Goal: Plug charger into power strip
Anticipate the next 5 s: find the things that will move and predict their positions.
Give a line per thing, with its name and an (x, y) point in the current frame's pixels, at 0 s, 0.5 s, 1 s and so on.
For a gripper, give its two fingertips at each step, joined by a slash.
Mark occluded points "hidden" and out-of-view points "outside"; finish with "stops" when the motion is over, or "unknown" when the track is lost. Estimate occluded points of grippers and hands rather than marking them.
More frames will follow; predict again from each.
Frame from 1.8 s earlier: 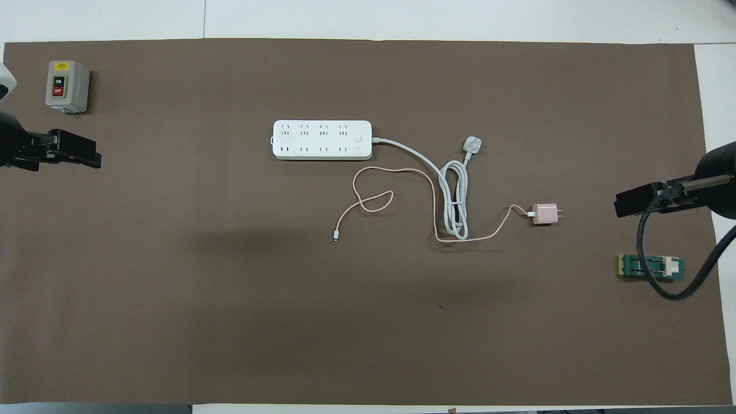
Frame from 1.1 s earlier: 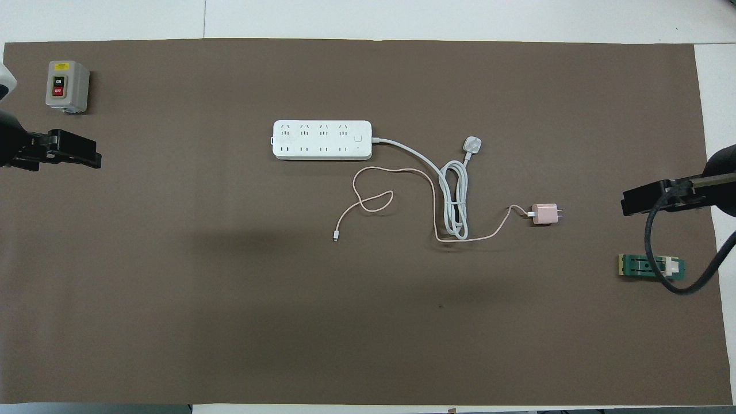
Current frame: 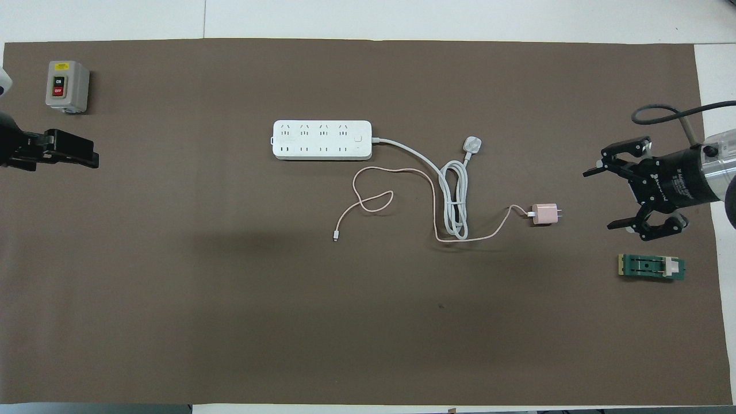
pink charger with cable: (545, 214) (545, 214) (545, 214) (545, 214) (545, 214) (545, 214) (545, 217) (531, 195) (459, 187) (394, 182) (363, 158)
robot's left gripper: (91, 160)/(31, 164) (137, 155)/(88, 163) (206, 156)/(178, 174) (250, 147)/(246, 167) (301, 163)/(304, 176) (324, 169)/(328, 183) (322, 169)/(327, 181) (320, 168)/(325, 179) (319, 167)/(324, 177) (315, 165)/(320, 175) (312, 164)/(317, 173)
robot's right gripper: (608, 222)/(585, 175) (574, 220)/(568, 174) (550, 226)/(538, 184) (555, 227)/(543, 187) (555, 235)/(546, 196) (554, 237)/(546, 200) (547, 226)/(543, 207) (532, 205)/(527, 183) (465, 196)/(462, 171) (396, 194)/(394, 168) (366, 174)/(367, 148)

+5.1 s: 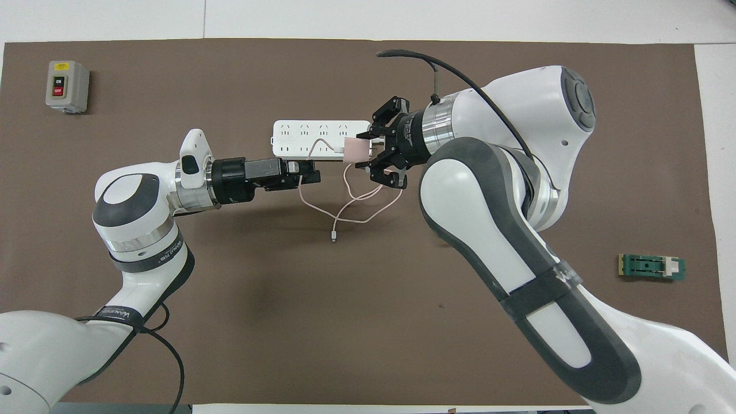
pink charger with cable: (357, 149) (334, 161) (324, 165) (324, 165) (324, 163) (291, 160) (189, 154) (146, 153) (146, 153) (148, 156) (178, 147)
robot's left gripper: (312, 164)/(317, 173) (313, 165)/(318, 174) (314, 165)/(318, 174) (322, 166)/(323, 170) (322, 165)/(323, 168) (275, 152)/(272, 156) (174, 151)/(164, 157) (150, 152)/(136, 158) (147, 151)/(133, 158) (163, 159)/(149, 167) (186, 141)/(171, 151)
robot's right gripper: (360, 165)/(361, 139) (331, 179)/(331, 154) (328, 180)/(328, 155) (329, 179)/(329, 154) (329, 177)/(329, 153) (337, 182)/(338, 132) (395, 184)/(378, 133) (508, 193)/(465, 159) (615, 192)/(556, 173) (633, 194)/(572, 180) (641, 192)/(580, 179)

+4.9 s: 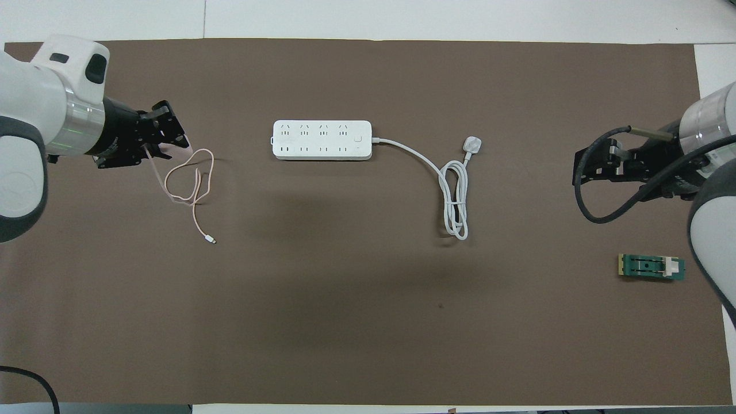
pink charger with cable: (176, 146) (192, 152) (198, 161) (223, 154) (255, 131) hidden hidden hidden hidden hidden hidden
robot's left gripper: (181, 141)/(167, 150) (196, 141)/(185, 155) (202, 152)/(197, 169) (237, 142)/(234, 158) (258, 122)/(257, 137) (290, 139)/(290, 153) (285, 141)/(285, 154) (269, 129)/(269, 143) (281, 125)/(281, 139) (282, 131)/(282, 144) (282, 133)/(282, 147)
robot's right gripper: (638, 193)/(577, 179) (649, 195)/(586, 185) (654, 198)/(592, 187) (673, 185)/(612, 180) (676, 184)/(613, 179) (684, 184)/(621, 179) stops

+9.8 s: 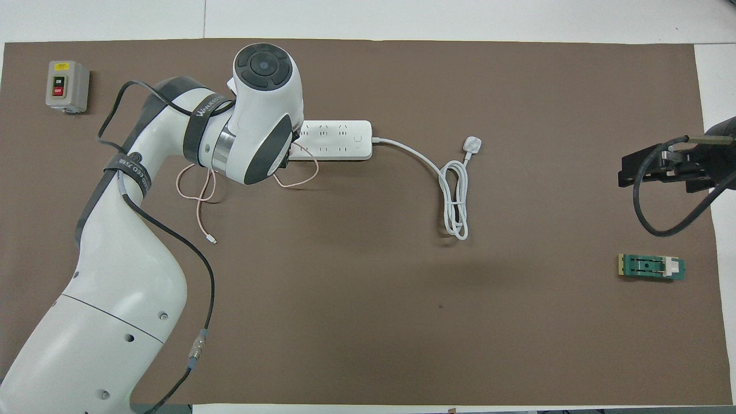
robot's left gripper: (285, 139)/(284, 152) (285, 139)/(284, 153) (285, 139)/(283, 152) (286, 138)/(282, 161) (268, 114)/(262, 157) (213, 100)/(200, 149) (114, 117)/(71, 159) (15, 173)/outside (67, 185)/(3, 210) (81, 189)/(17, 199) (87, 193)/(24, 198)

